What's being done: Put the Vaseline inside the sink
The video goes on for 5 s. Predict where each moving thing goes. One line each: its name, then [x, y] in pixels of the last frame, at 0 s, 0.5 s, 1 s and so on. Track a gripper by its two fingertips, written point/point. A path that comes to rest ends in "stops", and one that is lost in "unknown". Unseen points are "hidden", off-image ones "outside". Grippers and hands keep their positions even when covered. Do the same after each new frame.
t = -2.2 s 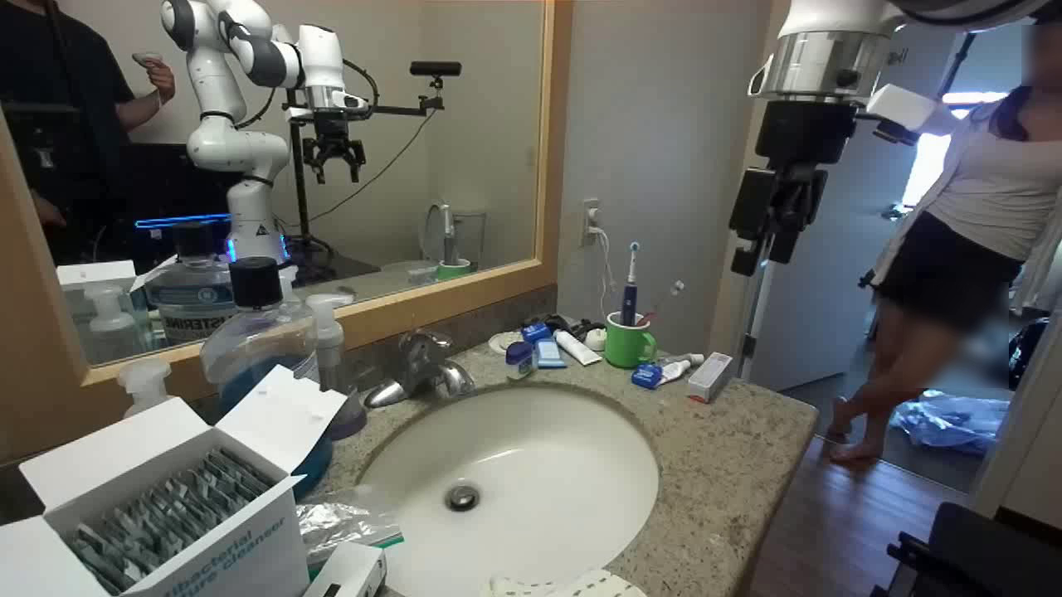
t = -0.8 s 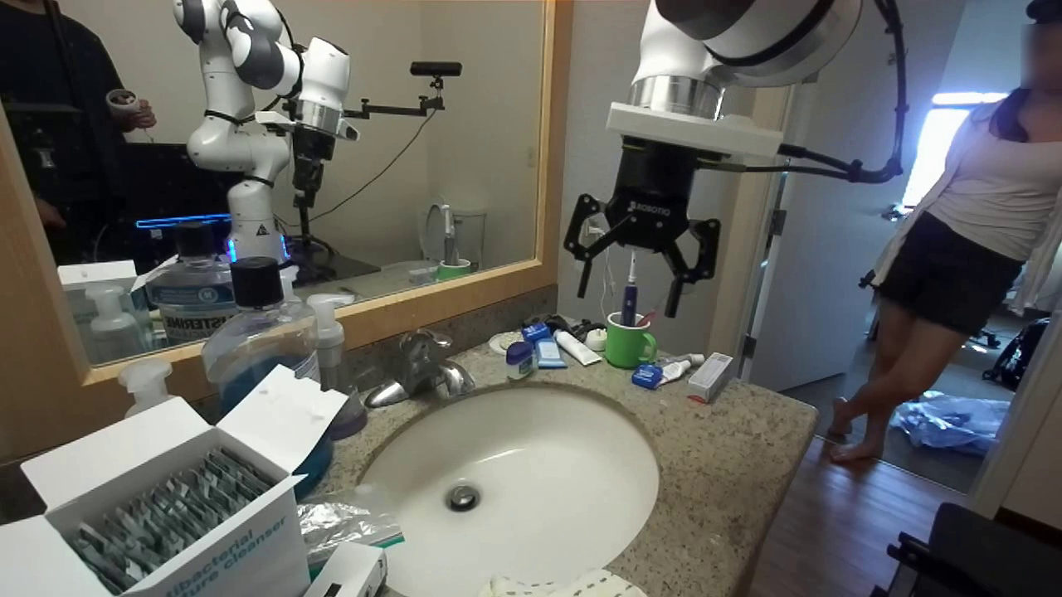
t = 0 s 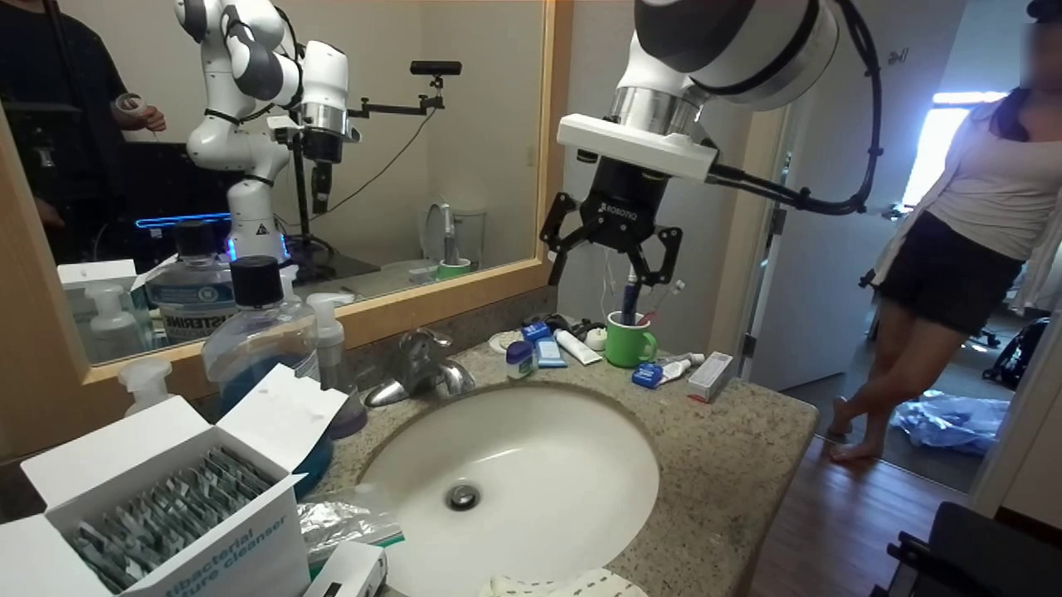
gripper: [627, 313]/[557, 287] [607, 326]/[550, 298] [585, 322]/[537, 296] [584, 325]/[536, 298] [570, 326]/[525, 298] [556, 336]/[513, 312] [556, 328]/[512, 312] [542, 346]/[500, 331] [541, 353]/[501, 338] [543, 365]/[507, 353] [531, 366]/[514, 360]

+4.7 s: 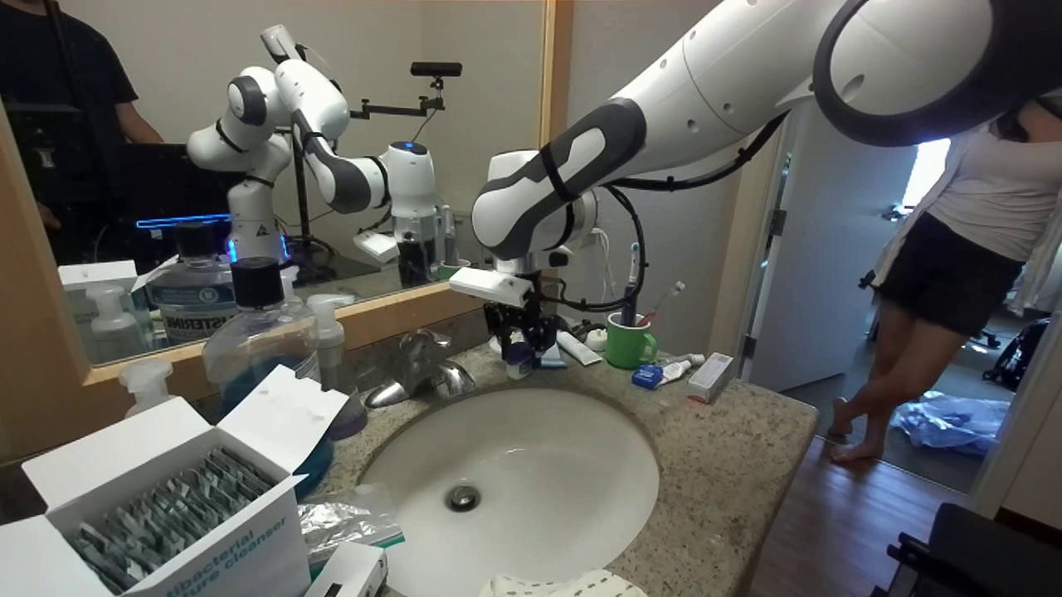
Vaseline jar with blue lid: [519, 360] [514, 353] [518, 353] [535, 363] [551, 389] [567, 424] [566, 441] [547, 444] [542, 450] [544, 460] [549, 473]
gripper: [538, 367]/[509, 358] [529, 365]/[513, 359] [524, 346]/[506, 341] [545, 355]/[524, 351] [569, 395]/[546, 391] [582, 428]/[558, 425] [583, 444]/[559, 443] [562, 448]/[539, 446] [557, 456]/[535, 454] [560, 462]/[538, 460] [566, 475]/[543, 473]

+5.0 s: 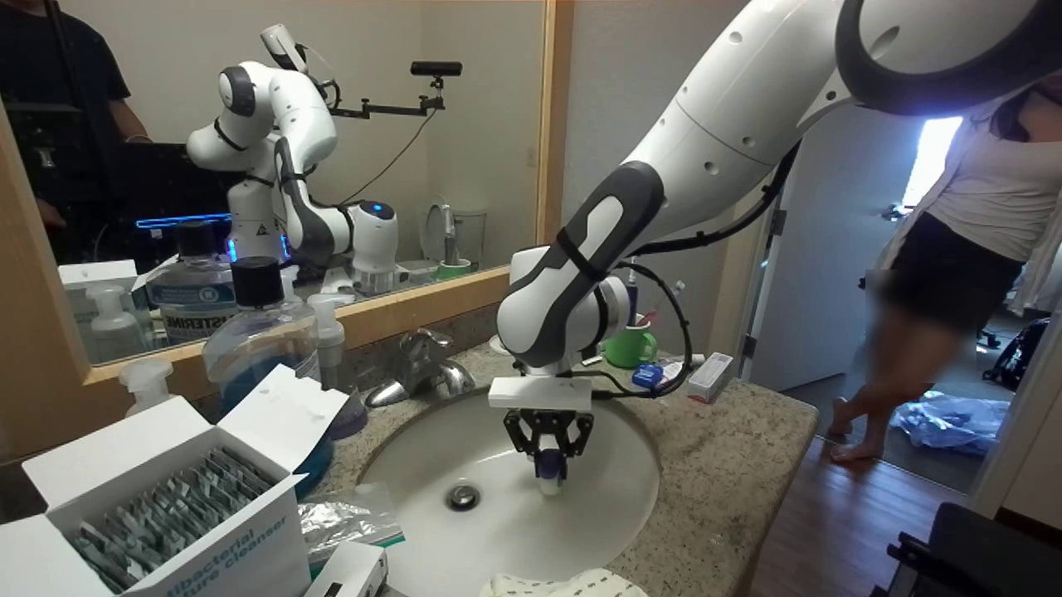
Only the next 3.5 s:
gripper: [566, 475]/[543, 473] [570, 476]/[548, 475] [585, 472]/[536, 470] [576, 449]/[522, 445] [592, 425]/[533, 426] [621, 410]/[561, 419] [672, 403]/[609, 418] [727, 382]/[662, 403]

